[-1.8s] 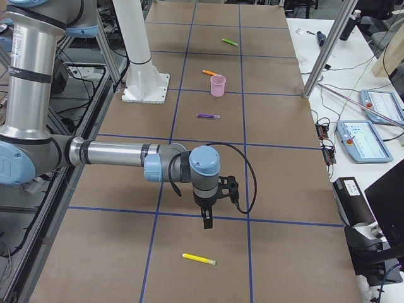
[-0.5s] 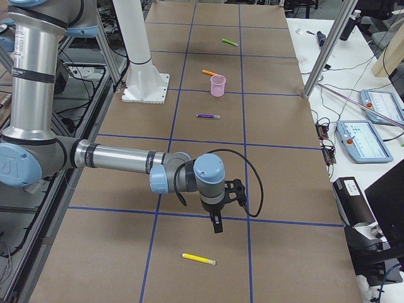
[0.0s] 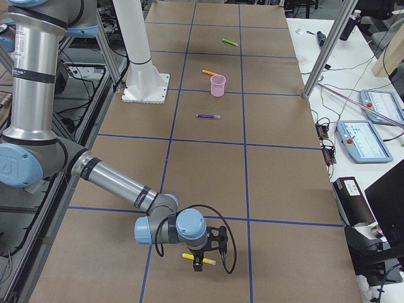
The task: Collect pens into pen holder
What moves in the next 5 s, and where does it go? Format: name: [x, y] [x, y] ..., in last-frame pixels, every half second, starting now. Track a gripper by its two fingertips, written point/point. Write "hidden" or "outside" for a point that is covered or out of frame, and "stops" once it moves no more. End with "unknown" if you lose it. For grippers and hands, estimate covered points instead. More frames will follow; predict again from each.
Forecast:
yellow pen: [199, 259] [199, 259] [199, 259] [199, 259] [201, 254] [219, 224] [236, 193] [251, 161] [252, 117] [241, 87] [232, 76]
robot's left gripper: outside outside outside outside outside outside outside outside/[230, 1] [238, 7]/[230, 10] [238, 12]/[229, 14] [237, 13]/[229, 15]
robot's right gripper: [202, 237]/[202, 261] [202, 247]/[200, 270] [204, 251]/[203, 267] [204, 254]/[203, 268] [206, 256]/[205, 266] [212, 253]/[212, 257] [241, 211]/[242, 215] [256, 159]/[258, 162] [257, 113]/[259, 115] [248, 84]/[249, 86] [231, 70]/[232, 72]

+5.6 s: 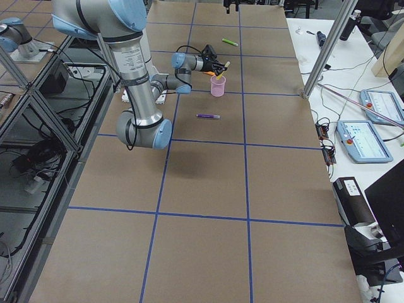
yellow pen: [223, 71] hidden hidden hidden hidden hidden [218, 83] stops
green pen: [230, 42] hidden hidden hidden [230, 42] [230, 42] [230, 42] [231, 43] [233, 45] [235, 46] [224, 60]
robot's left gripper: [237, 14]/[228, 16] [237, 14]/[229, 17] [235, 26]/[230, 31] [237, 35]/[232, 41] [238, 40]/[235, 43] [235, 44]/[232, 47] [235, 46]/[233, 48] [236, 45]/[235, 46] [243, 42]/[241, 42] [238, 52]/[235, 53] [223, 66]/[220, 66]
robot's right gripper: [226, 67]/[227, 69] [227, 63]/[232, 73] [244, 76]/[245, 89] [253, 96]/[254, 110] [257, 113]/[260, 129] [255, 127]/[259, 143] [254, 129]/[258, 145] [254, 129]/[258, 146] [254, 133]/[258, 149] [252, 138]/[256, 155] [252, 138]/[257, 155]

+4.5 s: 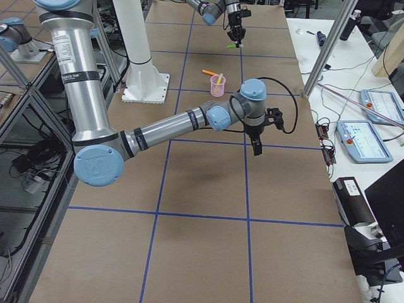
green pen: [235, 46] [222, 61] [219, 70] [220, 75] [219, 79] [218, 83] [218, 85] hidden hidden hidden hidden
robot's left gripper: [236, 54]/[234, 54] [222, 67]/[220, 67] [224, 74]/[221, 74] [225, 76]/[223, 76] [229, 75]/[219, 76] [235, 71]/[224, 72] [242, 57]/[234, 59] [244, 50]/[237, 53] stops
robot's right gripper: [252, 138]/[256, 155] [252, 138]/[257, 155] [252, 137]/[257, 154] [253, 137]/[258, 153] [253, 137]/[258, 153] [254, 131]/[256, 148] [247, 120]/[244, 136] [233, 113]/[229, 127] [224, 107]/[222, 118] [217, 110]/[216, 119] [212, 113]/[211, 120]

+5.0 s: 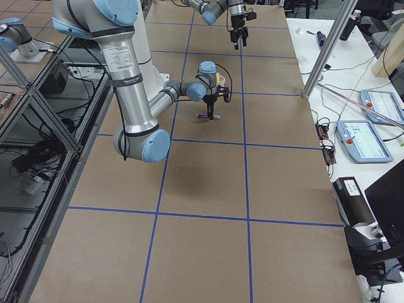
purple pen: [208, 116] [208, 116] [208, 116] [208, 117] [209, 115] [215, 100] [222, 85] [227, 73] [225, 76] [222, 79] [220, 83]
robot's right gripper: [212, 113]/[212, 119] [210, 115]/[209, 120] [209, 116]/[209, 120] [209, 116]/[209, 121] [210, 117]/[209, 119] [220, 104]/[220, 107] [232, 81]/[233, 83] [226, 72]/[227, 74] [224, 73]/[225, 75] [223, 72]/[223, 74] [221, 65]/[223, 73]

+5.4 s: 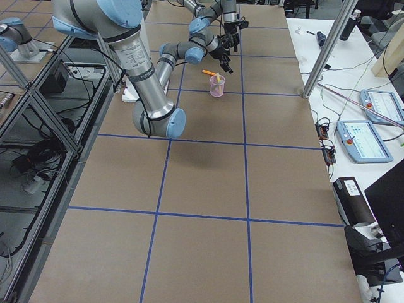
orange pen: [211, 74] hidden hidden [211, 74] [211, 74] [211, 74] [214, 71] [217, 68] [220, 64] [221, 65] [222, 66]
robot's left gripper: [237, 53]/[229, 56] [225, 64]/[218, 67] [215, 70]/[209, 75] [213, 72]/[207, 77] [217, 73]/[212, 78] [217, 75]/[214, 78] [216, 76]/[215, 77] [216, 76]/[215, 77] [223, 68]/[221, 69] [226, 64]/[224, 65] [230, 67]/[228, 67]
robot's right gripper: [229, 62]/[231, 73] [247, 74]/[247, 86] [265, 96]/[266, 111] [274, 115]/[278, 132] [273, 123]/[276, 140] [271, 127]/[275, 145] stops

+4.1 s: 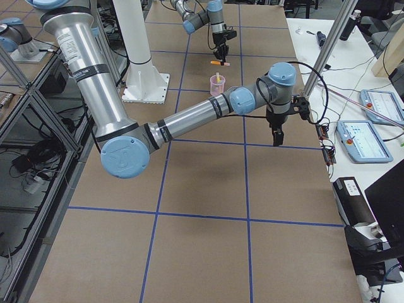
orange pen: [220, 63] [221, 65] [222, 67] [223, 69] [222, 70] [221, 73] [219, 78] [218, 84] stops
robot's left gripper: [224, 66]/[223, 67] [227, 65]/[225, 65] [230, 67]/[228, 67] [227, 70]/[225, 70] [225, 71]/[223, 71] [226, 71]/[222, 71] [229, 70]/[221, 70] [240, 60]/[231, 62] [253, 41]/[245, 46] [259, 11]/[251, 17] [245, 2]/[239, 7]
robot's right gripper: [272, 128]/[276, 145] [272, 128]/[276, 145] [272, 128]/[276, 145] [272, 128]/[276, 145] [272, 128]/[276, 145] [273, 128]/[277, 145] [275, 130]/[279, 148] [279, 149]/[283, 169] [259, 185]/[261, 207] [243, 202]/[244, 225] [242, 204]/[242, 227]

